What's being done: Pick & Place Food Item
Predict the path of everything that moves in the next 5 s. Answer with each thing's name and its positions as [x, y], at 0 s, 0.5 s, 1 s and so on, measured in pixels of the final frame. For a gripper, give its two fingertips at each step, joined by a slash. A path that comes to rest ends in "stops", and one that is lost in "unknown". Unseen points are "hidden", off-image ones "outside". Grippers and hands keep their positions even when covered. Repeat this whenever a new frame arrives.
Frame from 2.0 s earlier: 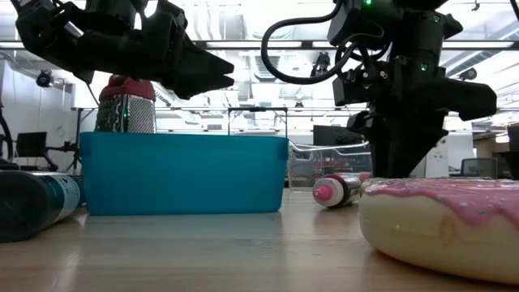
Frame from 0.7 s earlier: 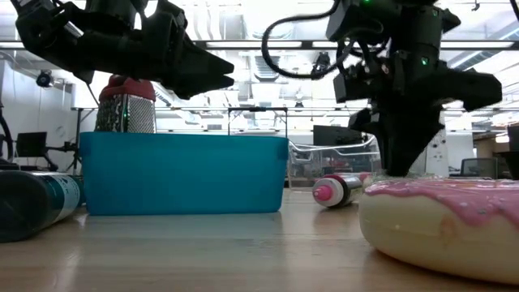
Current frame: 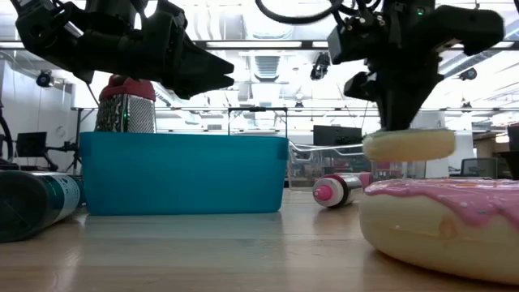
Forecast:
green-frosted toy donut: [409, 145] [458, 140] [484, 127] [513, 112] hidden hidden hidden hidden hidden hidden hidden
robot's right gripper: [395, 140]/[395, 140] [437, 136]/[436, 136] [458, 120]/[457, 121] [491, 108]/[490, 109] outside outside outside outside outside outside [506, 129]/[480, 125]

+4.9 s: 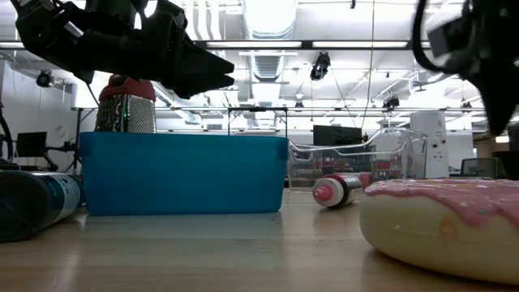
robot's left gripper: [234, 81]/[233, 69] [234, 82]/[233, 69] [228, 91]/[215, 75] [193, 104]/[166, 89] [156, 94]/[116, 74] [116, 67]/[31, 34] [95, 94]/outside [85, 148]/outside [91, 169]/outside [116, 177]/outside [104, 181]/outside
robot's right gripper: outside/[499, 133] [427, 97]/[412, 92] [375, 88]/[366, 81] [384, 103]/[374, 94] [396, 99]/[383, 90] [399, 99]/[385, 90] [404, 97]/[389, 89] [404, 97]/[389, 89] [409, 96]/[394, 88] stops

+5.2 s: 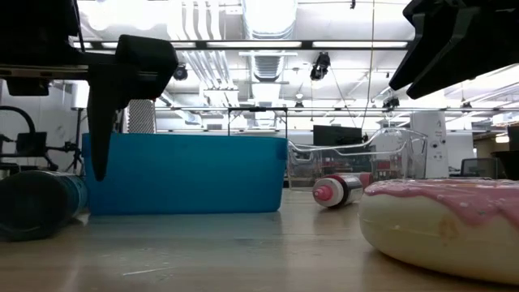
dark squeeze bottle: [42, 203] [38, 203] [35, 203] [40, 194] [65, 174] [97, 159] [86, 159] [78, 139] [129, 105] [179, 97] [220, 92]
blue plastic bin: [184, 174] [185, 174] [186, 174] [186, 174] [190, 174] [197, 174] stops
robot's left gripper: [98, 180]/outside [87, 215]/outside [77, 214]/outside [69, 215]/[15, 229] [93, 187]/[43, 199] [128, 170]/[90, 183] [107, 178]/[64, 189] [96, 147]/[48, 154] [164, 127]/[134, 136] [208, 123]/[187, 131] [241, 96]/[226, 104]
robot's right gripper: [409, 95]/[393, 88] [409, 95]/[393, 88] [409, 95]/[393, 87] [409, 95]/[394, 88] [409, 95]/[393, 88] [389, 55]/[372, 55] [392, 50]/[370, 55] [394, 52]/[371, 56] [381, 68]/[363, 72] [352, 60]/[335, 64] [325, 69]/[313, 67]

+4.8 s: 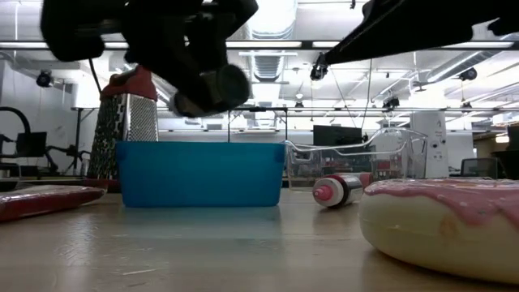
dark squeeze bottle: [209, 92] [237, 92] [259, 88] [270, 86] [272, 85] [274, 83] [276, 82] stops
robot's left gripper: [230, 99]/[212, 107] [256, 97]/[243, 105] [277, 91]/[267, 100] [286, 87]/[277, 96] [290, 84]/[282, 93] [292, 83]/[284, 92] [294, 81]/[286, 90] [295, 81]/[287, 90] [295, 80]/[288, 90] [301, 74]/[289, 89] [295, 66]/[281, 86]
robot's right gripper: [343, 59]/[327, 62] [304, 76]/[300, 69] [297, 81]/[297, 71] [290, 89]/[292, 77] [288, 84]/[292, 74] stops

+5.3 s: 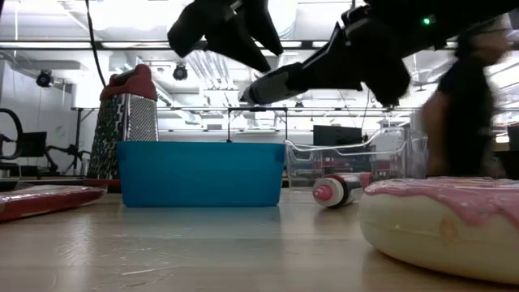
dark squeeze bottle: [278, 84] [285, 88] [292, 91] [299, 93] [301, 96] [302, 97] [304, 92] [311, 88] [338, 88] [341, 104] [344, 119]
robot's left gripper: [280, 53]/[267, 70] [252, 72]/[237, 89] [244, 77]/[229, 93] [246, 88]/[229, 99] [277, 46]/[255, 41] outside [204, 19]/[183, 3] [178, 59]/[159, 48] [181, 61]/[163, 50] [184, 64]/[167, 54] [184, 65]/[168, 54]
robot's right gripper: [290, 83]/[293, 77] [291, 83]/[294, 77] [298, 96]/[301, 88] [305, 96]/[308, 88] [308, 99]/[311, 92] [309, 100]/[312, 92] [309, 99]/[312, 92] [318, 87]/[321, 82] [345, 86]/[348, 84] [345, 100]/[348, 99] [345, 114]/[348, 114]

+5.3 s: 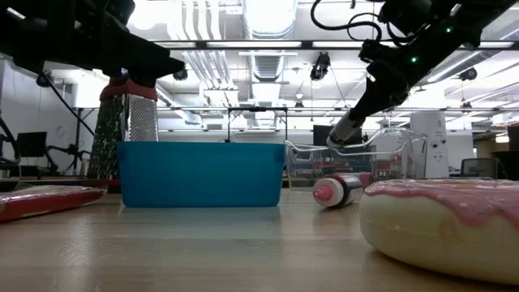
dark squeeze bottle: [345, 128] [360, 139] [375, 150] [383, 150] [384, 151] [386, 175] [388, 179] stops
robot's left gripper: [184, 66]/[168, 55] [184, 66]/[169, 56] [184, 66]/[169, 56] [184, 67]/[169, 56] [184, 67]/[169, 56] [184, 67]/[169, 56] [184, 66]/[169, 56] [184, 67]/[169, 57] [180, 61]/[160, 46] [181, 74]/[163, 63] [181, 78]/[165, 68]
robot's right gripper: [351, 118]/[353, 118] [367, 129]/[369, 130] [380, 138]/[381, 139] [384, 141]/[386, 142] [385, 142]/[387, 143] [388, 144]/[390, 145] [371, 134]/[374, 135] [359, 125]/[361, 126] [354, 114]/[352, 115] [371, 98]/[357, 102] [407, 102]/[377, 111]

